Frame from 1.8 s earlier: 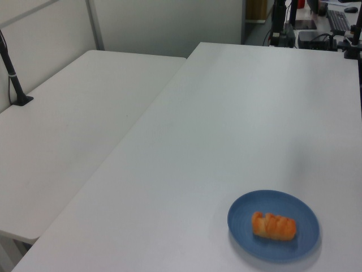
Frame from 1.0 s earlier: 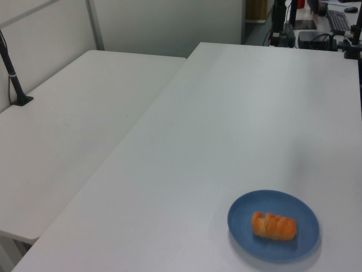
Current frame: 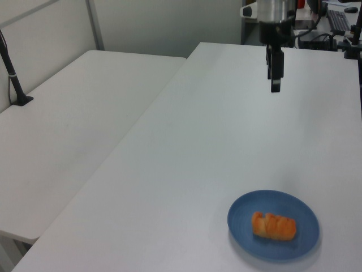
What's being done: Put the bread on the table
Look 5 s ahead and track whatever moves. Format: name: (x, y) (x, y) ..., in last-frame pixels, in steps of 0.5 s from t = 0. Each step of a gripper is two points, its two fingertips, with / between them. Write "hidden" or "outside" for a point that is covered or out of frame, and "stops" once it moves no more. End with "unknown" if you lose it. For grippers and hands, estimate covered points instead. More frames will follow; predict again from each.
orange bread roll: (274, 227) (274, 227) (274, 227) (274, 227) (274, 227) (274, 227) (273, 226) (269, 218) (260, 191) (254, 142) (259, 92)
gripper: (271, 81)/(275, 93) (265, 113)/(265, 128) (263, 155)/(262, 175) (264, 184)/(265, 206) (268, 202)/(268, 227) (272, 212)/(272, 237) (273, 220)/(274, 237) (271, 221)/(272, 232) (258, 193)/(257, 202) (254, 143)/(253, 151) (260, 88)/(258, 93)

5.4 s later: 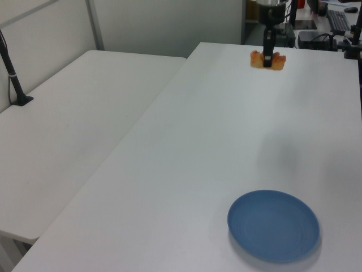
orange bread roll: (268, 61) (286, 44) (300, 47) (304, 58) (304, 67) (305, 72) stops
gripper: (268, 63)/(267, 67) (286, 46)/(285, 50) (300, 49)/(300, 53) (304, 58)/(305, 63) (305, 66)/(305, 72) (305, 73)/(305, 79) (305, 70)/(305, 80) (303, 60)/(303, 70) (299, 31)/(294, 39) (295, 17)/(284, 19) (290, 21)/(277, 22)

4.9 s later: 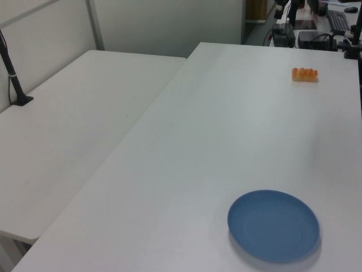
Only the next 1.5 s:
gripper: (290, 20)/(277, 21) (288, 27)/(276, 30) (282, 39)/(274, 46) (268, 48)/(266, 58)

